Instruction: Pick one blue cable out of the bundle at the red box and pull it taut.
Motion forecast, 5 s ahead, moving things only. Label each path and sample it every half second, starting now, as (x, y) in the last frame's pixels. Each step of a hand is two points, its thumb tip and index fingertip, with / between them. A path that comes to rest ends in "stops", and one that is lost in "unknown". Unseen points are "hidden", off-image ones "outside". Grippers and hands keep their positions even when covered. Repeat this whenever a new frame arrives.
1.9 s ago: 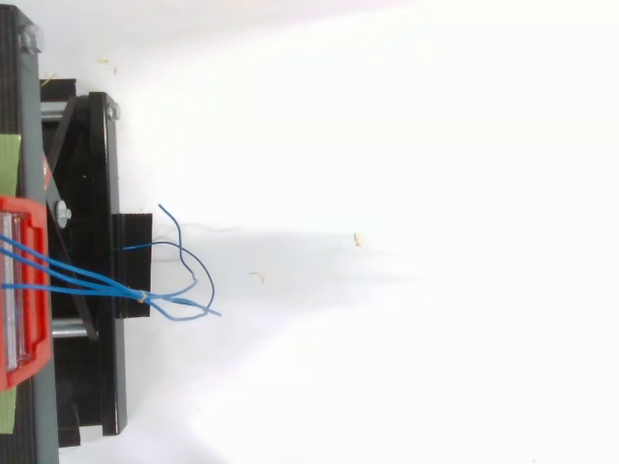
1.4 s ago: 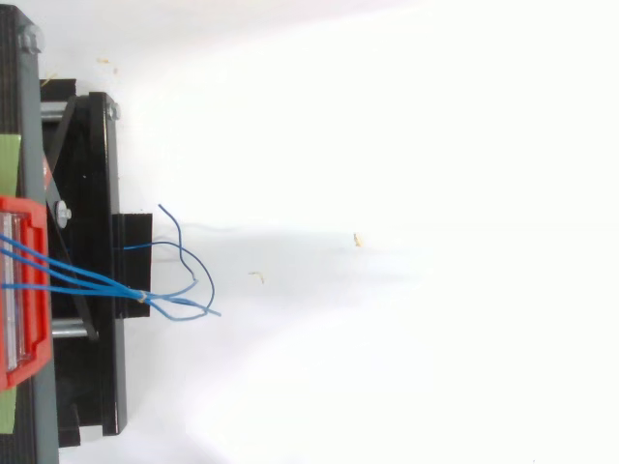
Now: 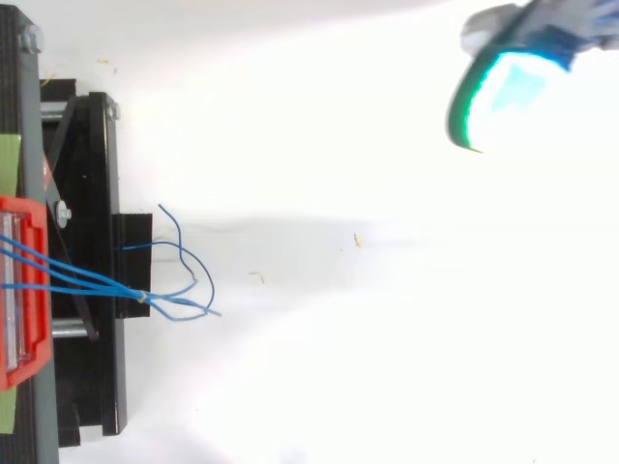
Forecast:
robot hand: (617, 160)/(493, 148) (571, 100)/(380, 93) (519, 158)/(345, 131) (467, 216)/(311, 169) (363, 236)/(254, 204) (313, 245)/(223, 226) (236, 267)/(154, 249) (198, 305)/(122, 282) (183, 334)/(113, 306) (181, 339)/(122, 312) (177, 326)/(134, 306)

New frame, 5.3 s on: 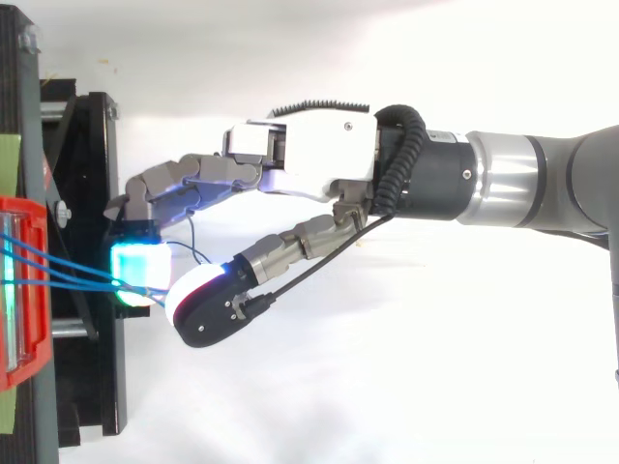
blue cable bundle: (145, 289) (144, 296) (143, 293) (141, 291) (140, 289) (140, 288) (141, 289) (142, 289) (145, 288) (153, 288) (159, 283)
robot hand: (174, 319)/(141, 303) (167, 339)/(131, 316) (157, 340)/(119, 316) (147, 341)/(108, 316) (140, 339)/(102, 314) (143, 326)/(111, 305) (145, 331)/(112, 313) (142, 333)/(111, 321) (135, 328)/(109, 325) (138, 331)/(110, 326) (156, 326)/(131, 320)

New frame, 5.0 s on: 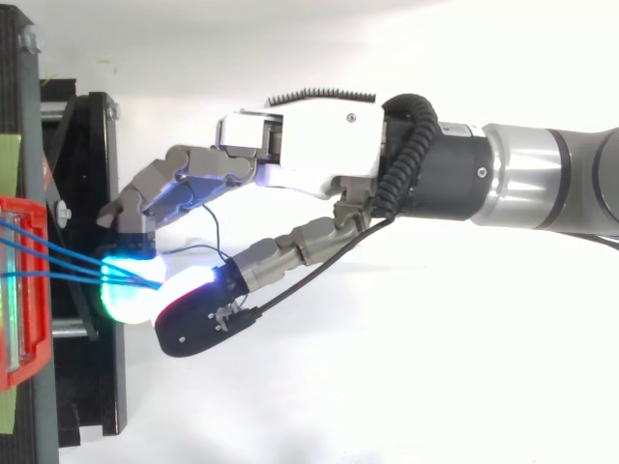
blue cable: (146, 281) (153, 279) (175, 267) (183, 262) (185, 262) (187, 261) (189, 255) (191, 255) (193, 251) (195, 246) (195, 236)
blue cable bundle: (159, 283) (166, 282) (191, 276) (199, 273) (202, 274) (204, 276) (206, 274) (208, 272) (210, 266) (212, 260) (212, 246)
robot hand: (156, 326)/(131, 320) (171, 325)/(146, 317) (210, 322)/(185, 309) (223, 326)/(193, 309) (214, 321)/(197, 312) (211, 322)/(204, 318) (210, 314)/(211, 319) (202, 307)/(207, 319) (191, 296)/(200, 313) (180, 286)/(193, 307) (175, 275)/(187, 292)

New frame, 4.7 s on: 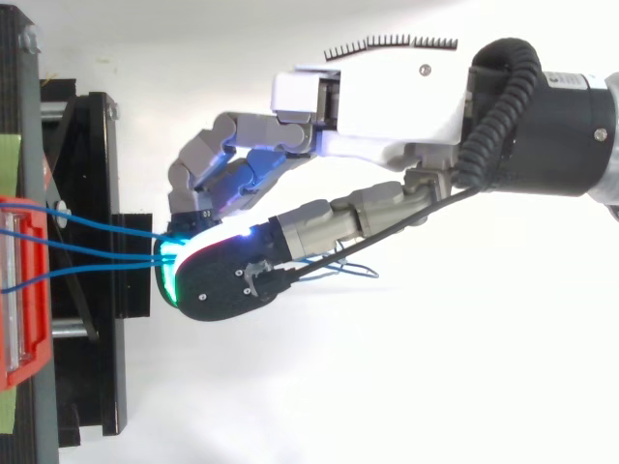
blue cable: (195, 245) (195, 231) (194, 220) (195, 214) (195, 211) (195, 211) (193, 217) (195, 226) (195, 230) stops
blue cable bundle: (213, 257) (212, 238) (211, 225) (211, 220) (212, 221) (212, 217) (209, 207) stops
robot hand: (175, 281)/(190, 304) (175, 270)/(185, 284) (175, 258)/(183, 271) (172, 248)/(182, 266) (166, 241)/(181, 265) (165, 241)/(180, 263) (172, 258)/(175, 256) (178, 259)/(176, 253) (171, 247)/(177, 249) (166, 240)/(177, 247) (168, 244)/(178, 250)

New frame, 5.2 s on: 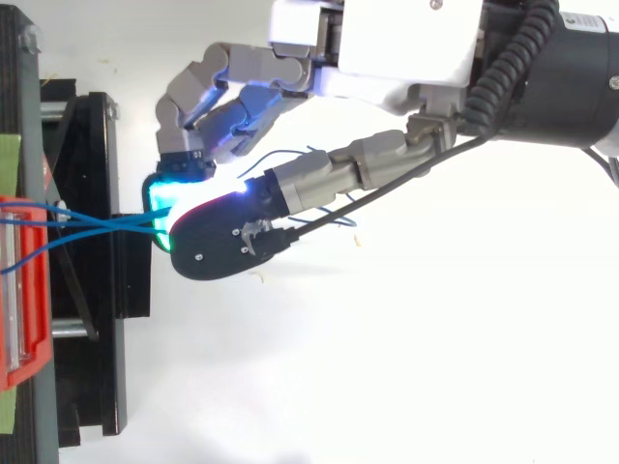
blue cable: (193, 233) (193, 240) (184, 266) (176, 284) (173, 291) (171, 293) (169, 295) (168, 298) (165, 301) (141, 321) (147, 329)
blue cable bundle: (206, 204) (206, 212) (207, 208) (207, 206) (208, 207) (209, 209) (210, 211) (211, 214) (211, 213) (210, 212) (212, 218)
robot hand: (169, 246)/(179, 251) (169, 254)/(180, 257) (178, 265)/(179, 254) (184, 276)/(177, 252) (170, 261)/(175, 250) (163, 252)/(175, 248) (163, 252)/(176, 248) (156, 240)/(173, 246) (164, 253)/(174, 248) (184, 287)/(174, 253) (168, 264)/(174, 253)

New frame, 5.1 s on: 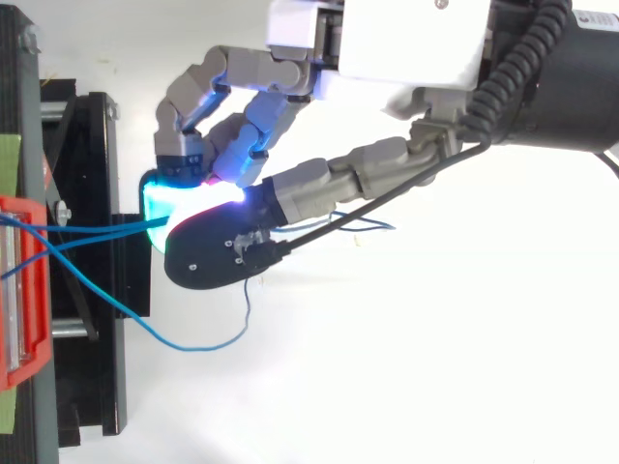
blue cable: (150, 330) (143, 333) (136, 338) (126, 345) (112, 358) (113, 358) (112, 359) (110, 361) (108, 363) (106, 364) (103, 365)
robot hand: (163, 256)/(174, 253) (165, 263)/(176, 253) (166, 268)/(177, 253) (168, 269)/(179, 254) (184, 292)/(180, 255) (161, 262)/(178, 250) (156, 256)/(177, 250) stops

